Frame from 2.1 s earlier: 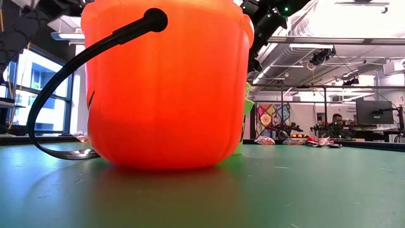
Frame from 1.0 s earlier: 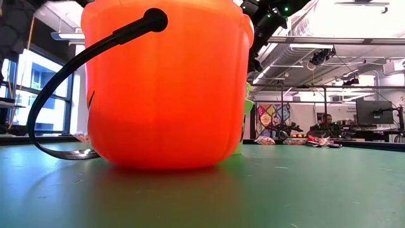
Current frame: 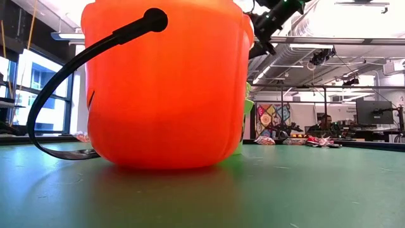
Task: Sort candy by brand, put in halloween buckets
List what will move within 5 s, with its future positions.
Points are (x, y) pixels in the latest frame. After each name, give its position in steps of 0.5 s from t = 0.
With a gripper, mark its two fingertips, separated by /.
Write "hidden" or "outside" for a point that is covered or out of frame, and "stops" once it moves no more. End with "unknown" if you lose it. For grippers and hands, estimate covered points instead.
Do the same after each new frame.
robot's left gripper: (199, 74)/(202, 70) (173, 57)/(183, 45) (150, 41)/(159, 25) (153, 26)/(156, 6) (155, 18)/outside (158, 10)/outside (158, 13)/outside (158, 14)/outside (155, 13)/outside (130, 21)/outside (124, 23)/(122, 1)
robot's right gripper: (233, 51)/(242, 60) (254, 69)/(264, 76) (302, 51)/(305, 66) outside outside outside outside outside (283, 57)/(283, 57) (205, 56)/(207, 56) (200, 65)/(214, 75)

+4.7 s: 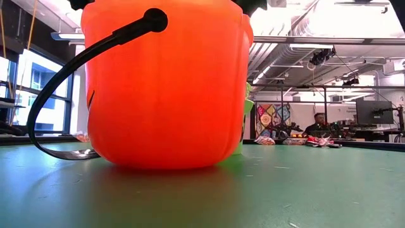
robot's left gripper: (126, 23)/(126, 1) (109, 40)/(108, 17) outside outside outside outside outside (72, 21)/(72, 20) (187, 40)/(187, 40) (203, 66)/(208, 61) (174, 45)/(183, 30)
robot's right gripper: (199, 68)/(206, 73) (217, 62)/(229, 70) (280, 49)/(287, 54) (313, 55)/(325, 64) (310, 52)/(321, 62) (310, 52)/(321, 62) (310, 52)/(321, 62) (302, 47)/(314, 59) (289, 40)/(302, 54) (286, 39)/(300, 53) (285, 39)/(301, 54)

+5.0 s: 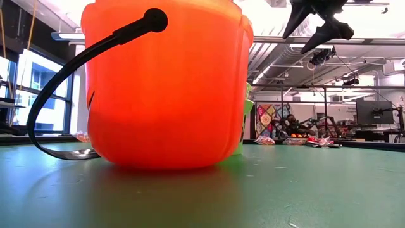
robot's left gripper: (174, 45)/(183, 30) (154, 53)/(166, 35) (158, 46)/(166, 32) (152, 49)/(160, 36) (153, 49)/(161, 36) (152, 50)/(161, 37) (152, 50)/(161, 37) (151, 51)/(160, 38) (151, 51)/(159, 38) (120, 88)/(132, 88) (106, 118)/(118, 120)
robot's right gripper: (285, 39)/(301, 54) (262, 73)/(279, 82) (261, 127)/(278, 132) (255, 133)/(271, 135) (260, 138)/(271, 137) (260, 145)/(265, 143) (263, 128)/(264, 128) (215, 73)/(215, 74) (206, 77)/(209, 87) (217, 50)/(222, 60) (223, 56)/(228, 67)

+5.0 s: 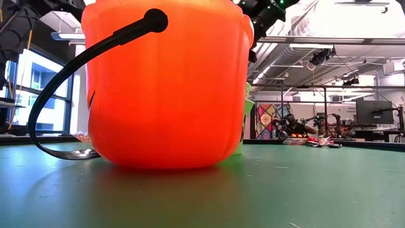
robot's left gripper: (106, 118)/(118, 120) (107, 117)/(120, 119) (104, 121)/(117, 123) (103, 127)/(117, 129) (101, 128)/(115, 130) (104, 133)/(111, 135) (116, 109)/(117, 109) (180, 58)/(180, 57) (197, 57)/(203, 51) (163, 44)/(165, 31) (39, 63)/(28, 40)
robot's right gripper: (223, 56)/(228, 67) (225, 58)/(229, 68) (224, 58)/(229, 68) (224, 58)/(229, 68) (224, 58)/(229, 68) (227, 59)/(232, 70) (227, 59)/(232, 69) (238, 46)/(244, 54) (238, 45)/(244, 53) (237, 42)/(243, 53) (234, 38)/(242, 50)

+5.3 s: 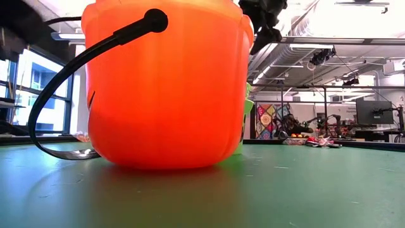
robot's left gripper: outside outside outside outside outside (119, 25)/(119, 25) (188, 56)/(188, 56) (194, 81)/(198, 76) (178, 49)/(183, 35) (167, 23)/(171, 6) (169, 18)/(174, 2)
robot's right gripper: (244, 45)/(252, 54) (247, 42)/(252, 52) (247, 41)/(252, 51) (245, 40)/(250, 50) (245, 40)/(250, 50) (242, 37)/(248, 49) (232, 24)/(239, 39) (231, 23)/(240, 38) (273, 26)/(278, 43) (311, 44)/(317, 54) (308, 111)/(328, 112)

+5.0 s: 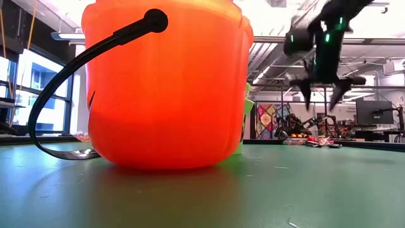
pale pink wrapped candy: (323, 142) (323, 142) (323, 142) (323, 142) (324, 142) (324, 141) (325, 140) (318, 128) (307, 113) hidden hidden
robot's left gripper: (169, 18)/(174, 2) (163, 26)/(171, 12) (163, 28)/(170, 14) (163, 28)/(170, 14) (164, 28)/(170, 14) (164, 27)/(170, 15) (162, 31)/(169, 19) (161, 32)/(168, 21) (151, 32)/(160, 23) (148, 34)/(157, 26) (148, 35)/(157, 26)
robot's right gripper: (308, 111)/(328, 112) (313, 137)/(333, 138) (316, 137)/(331, 138) (316, 138)/(330, 139) (319, 138)/(333, 140) (321, 143)/(335, 145) (323, 144)/(331, 145) (325, 138)/(325, 138) (250, 86)/(250, 86) (217, 62)/(217, 62) (205, 67)/(211, 77)

